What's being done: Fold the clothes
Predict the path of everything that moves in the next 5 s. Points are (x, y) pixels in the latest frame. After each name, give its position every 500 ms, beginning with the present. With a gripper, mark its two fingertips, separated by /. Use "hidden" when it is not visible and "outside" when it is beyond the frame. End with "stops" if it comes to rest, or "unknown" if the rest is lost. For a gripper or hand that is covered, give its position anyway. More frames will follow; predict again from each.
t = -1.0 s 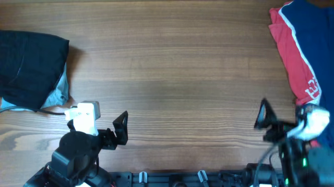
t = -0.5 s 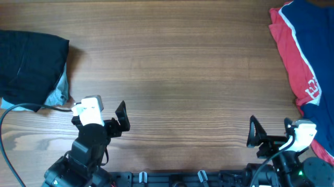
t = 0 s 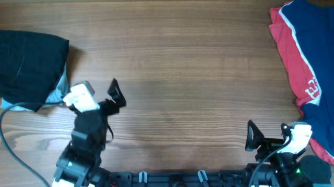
robot's left gripper: (86, 88)/(114, 79) (65, 92)/(89, 80) (72, 102)/(100, 96) (84, 128)/(109, 120) (85, 131)/(110, 123) stops
robot's right gripper: (251, 122)/(281, 124) (251, 122)/(281, 124) (251, 122)/(281, 124) (253, 125)/(284, 127) (248, 119)/(278, 119) (234, 104)/(265, 93) (232, 98)/(262, 89) (235, 97)/(264, 92) (242, 95)/(271, 95) stops

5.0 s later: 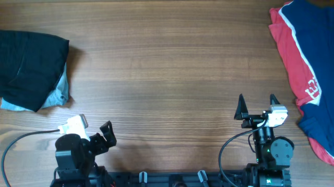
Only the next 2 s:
robot's left gripper: (85, 131)/(110, 123) (87, 129)/(114, 124) (89, 104)/(116, 103) (90, 97)/(119, 101) (87, 98)/(116, 100)

